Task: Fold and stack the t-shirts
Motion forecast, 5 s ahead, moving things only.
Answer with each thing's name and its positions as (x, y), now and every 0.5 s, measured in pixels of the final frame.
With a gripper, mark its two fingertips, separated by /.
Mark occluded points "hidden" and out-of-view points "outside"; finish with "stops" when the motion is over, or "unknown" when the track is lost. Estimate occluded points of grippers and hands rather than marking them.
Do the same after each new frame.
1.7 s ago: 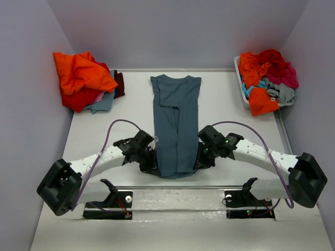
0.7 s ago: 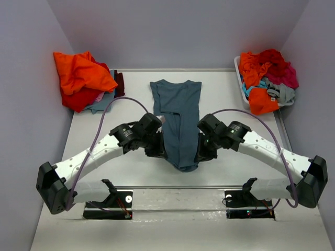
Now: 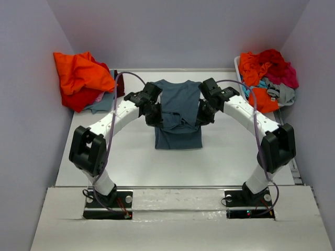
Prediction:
robot's left gripper: (163, 126)/(163, 126) (162, 113)/(162, 113) (161, 112)/(161, 112) (157, 111)/(163, 110) (153, 111)/(163, 109) (158, 116)/(167, 114) (159, 116)/(169, 115) (157, 107)/(167, 106) (154, 106)/(163, 105) (149, 107)/(159, 105) (153, 126)/(164, 125)
robot's right gripper: (195, 125)/(196, 125) (191, 114)/(192, 114) (191, 110)/(192, 110) (189, 109)/(193, 110) (186, 107)/(197, 110) (187, 113)/(197, 117) (182, 107)/(191, 110) (182, 108)/(191, 111) (190, 103)/(199, 107) (194, 104)/(203, 107) (198, 114)/(207, 118)

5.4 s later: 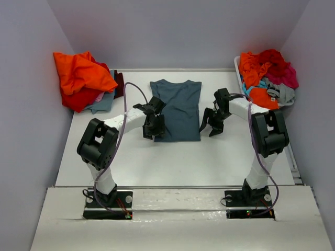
robot's left gripper: (153, 138)/(163, 137) (152, 140)/(164, 138) (154, 139)/(165, 136) (161, 139)/(171, 135) (164, 141)/(169, 139) (165, 141)/(165, 141) (163, 142)/(163, 142) (158, 142)/(158, 142) stops
robot's right gripper: (199, 131)/(209, 135) (197, 133)/(206, 137) (193, 133)/(202, 138) (191, 134)/(199, 139) (193, 136)/(198, 140) (194, 137)/(200, 141) (195, 137)/(202, 142) (195, 139)/(202, 143) (189, 140)/(196, 145) (191, 142)/(196, 146) (193, 143)/(199, 147)

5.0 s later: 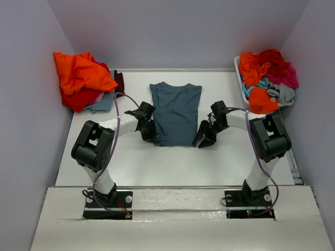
slate-blue t-shirt: (176, 115) (176, 115) (176, 115) (176, 115) (175, 115) (175, 121) (175, 123) (175, 123) (174, 121) (174, 115) (175, 108)
robot's left gripper: (157, 142)/(157, 142) (157, 142)/(157, 142) (156, 142)/(156, 142) (156, 142)/(156, 142) (155, 140)/(155, 140) (159, 148)/(159, 148) (158, 151)/(158, 151) (158, 133)/(158, 133) (154, 122)/(154, 122) (155, 110)/(155, 110) (158, 96)/(158, 96)
robot's right gripper: (193, 143)/(199, 147) (190, 141)/(196, 145) (191, 142)/(195, 145) (194, 143)/(194, 143) (197, 141)/(197, 141) (198, 143)/(199, 143) (201, 146)/(202, 146) (200, 135)/(200, 135) (193, 119)/(193, 119) (191, 111)/(191, 111) (193, 103)/(193, 103)

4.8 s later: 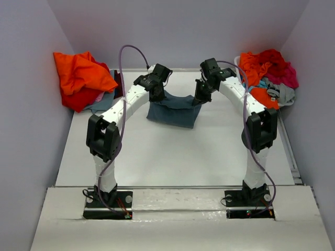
slate-blue t-shirt: (174, 110) (176, 104) (178, 100) (180, 99) (183, 97) (187, 96) (188, 94) (188, 94) (188, 95) (186, 98) (182, 112)
robot's left gripper: (157, 99)/(157, 99) (158, 91)/(158, 91) (161, 82)/(161, 82) (166, 82)/(166, 82) (169, 78)/(169, 78) (163, 76)/(177, 75) (162, 88)/(176, 87) (167, 86)/(181, 86) (167, 95)/(181, 95) (164, 99)/(178, 99) (161, 114)/(176, 115)
robot's right gripper: (192, 104)/(193, 104) (192, 99)/(192, 99) (195, 94)/(195, 94) (199, 98)/(199, 98) (202, 94)/(202, 94) (208, 87)/(209, 88) (202, 87)/(215, 93) (197, 96)/(209, 102) (193, 98)/(204, 104) (190, 102)/(201, 107) (190, 117)/(201, 121)

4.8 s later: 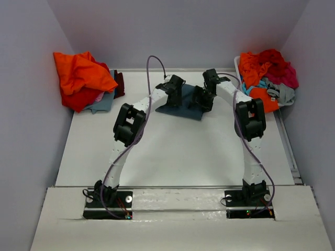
slate-blue t-shirt: (183, 101) (181, 125) (178, 132) (177, 134) (177, 132) stops
robot's left gripper: (162, 106)/(176, 106) (160, 127)/(175, 129) (155, 134)/(170, 136) (160, 121)/(176, 123) (161, 127)/(176, 130) (158, 127)/(173, 129) (150, 123)/(166, 121) (148, 138)/(163, 134) (149, 137)/(163, 132) (147, 136)/(160, 130) (156, 134)/(168, 127)
robot's right gripper: (189, 108)/(200, 113) (192, 127)/(204, 131) (193, 127)/(206, 131) (188, 119)/(197, 122) (184, 121)/(193, 124) (186, 119)/(195, 121) (188, 120)/(197, 122) (187, 116)/(197, 118) (186, 124)/(196, 127) (187, 130)/(196, 133) (187, 132)/(196, 135)

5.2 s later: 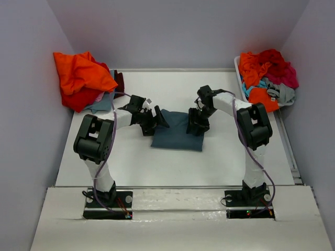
slate-blue t-shirt: (178, 131) (179, 131) (179, 132) (178, 129) (173, 116) (154, 95) (129, 75) (110, 60) (68, 40) (32, 24) (84, 56)
robot's left gripper: (158, 134)/(169, 127) (162, 136)/(172, 129) (166, 137)/(168, 136) (166, 134)/(167, 133) (162, 118)/(164, 118) (149, 90)/(151, 90) (125, 63)/(128, 63) (110, 53)/(113, 53) (87, 22)/(90, 21) (31, 13)/(34, 11) (97, 71)/(99, 70)
robot's right gripper: (187, 133)/(196, 135) (187, 132)/(196, 135) (187, 132)/(196, 135) (187, 130)/(199, 133) (194, 116)/(208, 119) (196, 118)/(210, 121) (198, 120)/(212, 124) (198, 122)/(213, 125) (199, 123)/(213, 126) (197, 122)/(212, 124) (196, 123)/(210, 125)

